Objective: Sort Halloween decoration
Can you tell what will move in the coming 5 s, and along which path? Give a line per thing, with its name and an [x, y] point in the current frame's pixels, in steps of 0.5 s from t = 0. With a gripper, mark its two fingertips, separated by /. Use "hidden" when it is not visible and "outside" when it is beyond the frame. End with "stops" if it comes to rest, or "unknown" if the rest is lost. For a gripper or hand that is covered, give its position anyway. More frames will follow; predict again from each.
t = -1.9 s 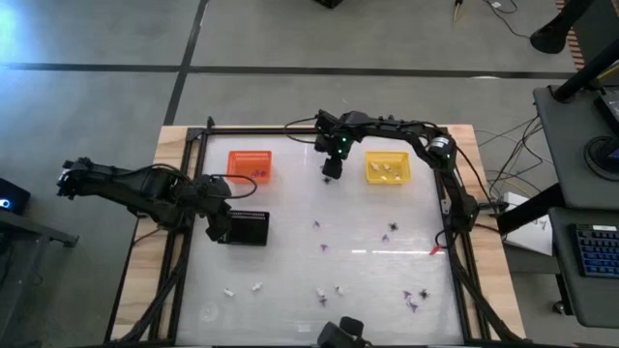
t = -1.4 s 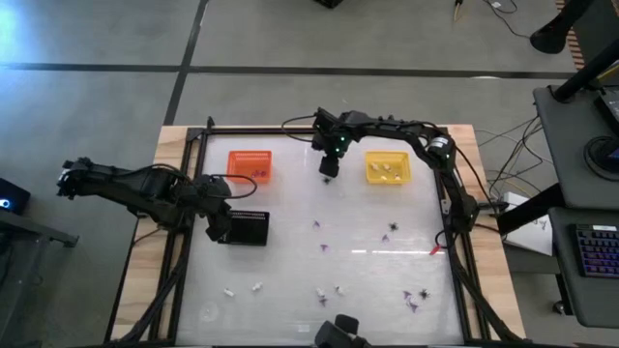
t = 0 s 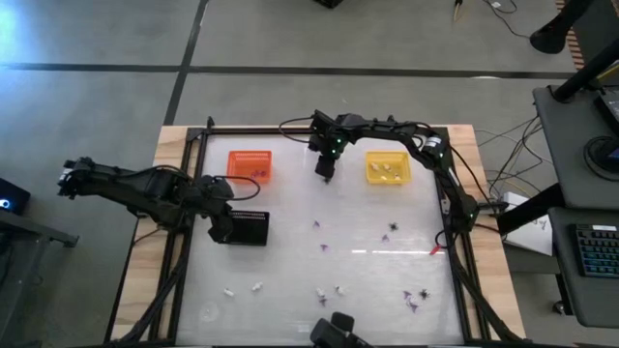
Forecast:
robot's left gripper: [231, 209]/[234, 214] [231, 209]/[233, 215] [231, 207]/[233, 212] [231, 204]/[233, 209] [232, 204]/[234, 209] [231, 211]/[233, 216] [226, 230]/[227, 235] [210, 268]/[209, 274] [208, 279]/[207, 286] [224, 287]/[222, 294] [230, 288]/[228, 294]
robot's right gripper: [322, 166]/[322, 164] [315, 154]/[315, 154] [284, 152]/[284, 152] [265, 165]/[265, 165] [258, 170]/[259, 170] [263, 168]/[265, 164] [297, 183]/[300, 178] [298, 201]/[301, 196] [302, 226]/[305, 221] [302, 235]/[306, 229] [303, 236]/[307, 231]

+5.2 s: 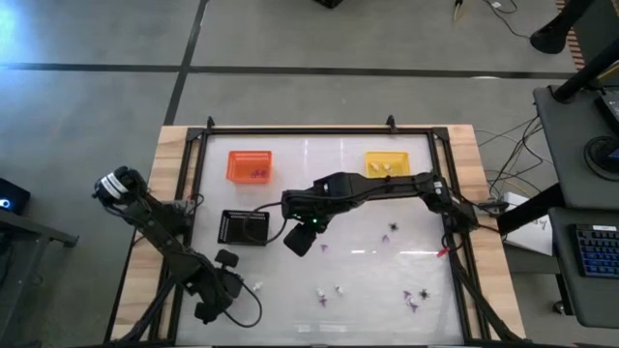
white toy ghost: hidden hidden hidden [265, 236] [272, 226] [273, 225] [274, 224] stops
robot's left gripper: [231, 287]/[229, 293] [230, 292]/[230, 292] [250, 263]/[250, 263] [264, 237]/[264, 237] [273, 232]/[273, 232] [275, 225]/[275, 226] [275, 226]/[275, 226] [275, 226]/[275, 226] [275, 225]/[275, 225] [277, 221]/[277, 223] [277, 219]/[276, 222]
robot's right gripper: [303, 237]/[307, 232] [304, 241]/[307, 236] [298, 244]/[300, 239] [273, 238]/[275, 231] [272, 230]/[274, 222] [275, 229]/[277, 222] [278, 225]/[279, 222] [276, 229]/[278, 223] [274, 224]/[275, 220] [276, 221]/[276, 221] [281, 220]/[281, 220]

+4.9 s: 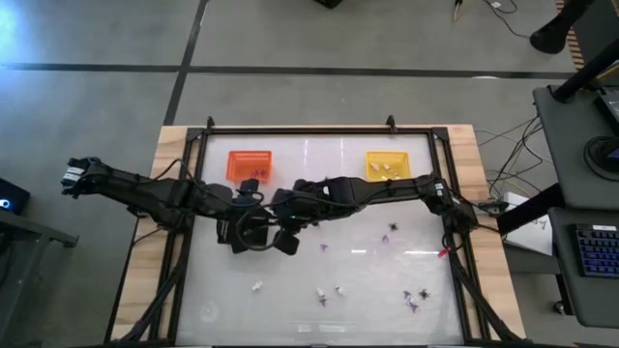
white toy ghost: [273, 219] hidden hidden hidden hidden hidden hidden hidden [387, 174] hidden [387, 174]
robot's left gripper: [277, 219]/[276, 223] [275, 218]/[274, 221] [264, 202]/[264, 206] [254, 194]/[254, 197] [250, 184]/[251, 188] [247, 173]/[248, 177] [246, 170]/[248, 173] [244, 172]/[245, 175] [242, 172]/[244, 175] [236, 171]/[237, 174] [230, 173]/[231, 176]
robot's right gripper: [279, 220]/[279, 220] [295, 217]/[295, 217] [325, 190]/[325, 190] [337, 153]/[337, 153] [367, 136]/[367, 136] [385, 155]/[385, 154] [385, 162]/[385, 162] [385, 161]/[389, 158] [373, 174]/[377, 171] [366, 206]/[371, 203] [342, 223]/[350, 221]

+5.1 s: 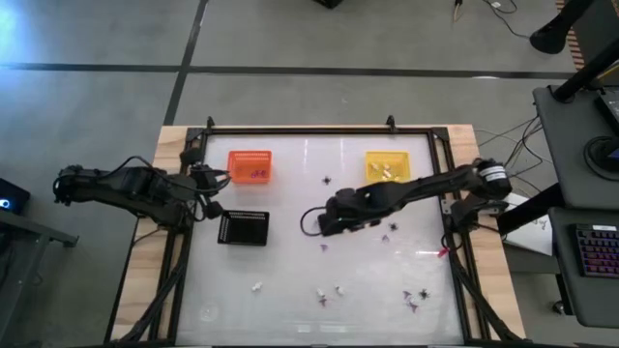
robot's left gripper: [229, 173]/[230, 176] [228, 172]/[229, 176] [227, 172]/[228, 175] [227, 171]/[228, 175] [227, 171]/[228, 175] [219, 167]/[221, 171] stops
robot's right gripper: [334, 227]/[342, 226] [315, 247]/[323, 244] [321, 248]/[329, 243] [322, 247]/[329, 242] [324, 245]/[325, 244] [316, 242]/[316, 242] [287, 208]/[287, 208] [265, 165]/[265, 165] [265, 148]/[265, 148] [267, 157]/[267, 157] [263, 161]/[263, 161]

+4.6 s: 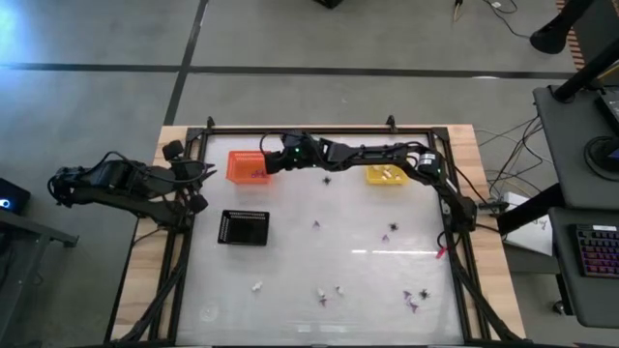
robot's left gripper: [215, 166]/[216, 170] [216, 166]/[218, 169] [216, 166]/[218, 169] [216, 166]/[218, 170] [217, 166]/[218, 170] [220, 175]/[221, 178] [220, 175]/[221, 178] [221, 178]/[222, 182] stops
robot's right gripper: [267, 158]/[267, 158] [261, 162]/[261, 162] [255, 157]/[258, 157] [263, 181]/[267, 180] [304, 216]/[309, 213] [339, 243]/[343, 240] [363, 269]/[367, 268] [386, 300]/[391, 300] [394, 305]/[400, 305] [414, 300]/[419, 299] [414, 299]/[419, 299]

